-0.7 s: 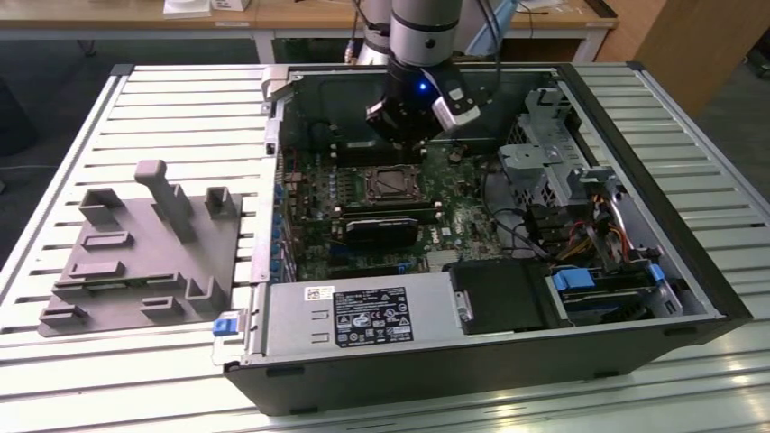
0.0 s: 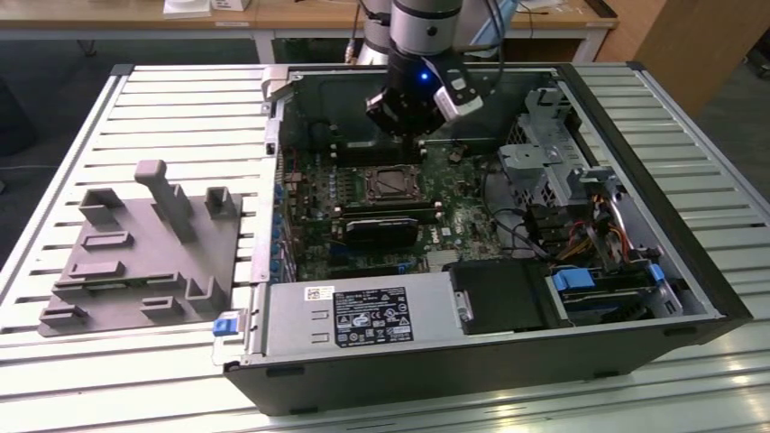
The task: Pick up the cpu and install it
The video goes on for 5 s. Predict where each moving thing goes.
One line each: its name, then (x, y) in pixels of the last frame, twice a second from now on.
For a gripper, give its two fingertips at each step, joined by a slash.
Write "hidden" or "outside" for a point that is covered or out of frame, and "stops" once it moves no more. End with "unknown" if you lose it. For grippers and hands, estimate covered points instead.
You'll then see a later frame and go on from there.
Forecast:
gripper: (404, 157)/(404, 157) (404, 161)/(404, 161) (405, 167)/(405, 167) (407, 173)/(406, 173) (408, 181)/(408, 181) (409, 184)/(408, 184) (399, 187)/(399, 187) (396, 193)/(395, 193) (388, 195)/(388, 195) (384, 198)/(383, 198) (383, 202)/(382, 202)

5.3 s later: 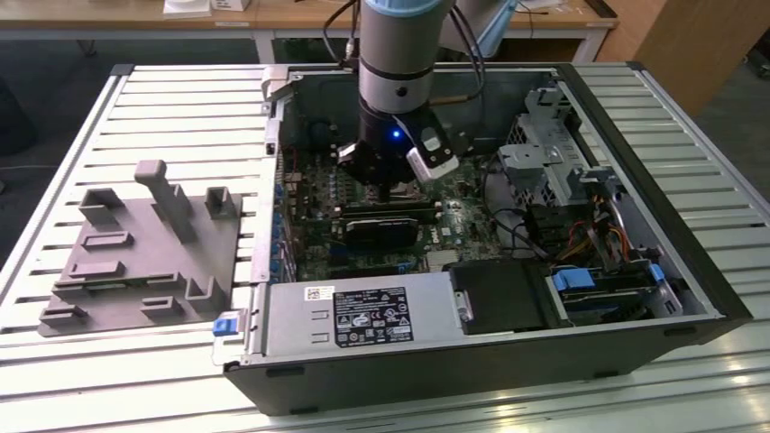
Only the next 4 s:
gripper: (382, 203)/(382, 203) (382, 202)/(382, 202) (379, 204)/(379, 204) (374, 204)/(373, 204) (372, 207)/(371, 207) (371, 207)/(371, 207) (369, 203)/(369, 203) (366, 203)/(366, 203) (362, 203)/(362, 203)

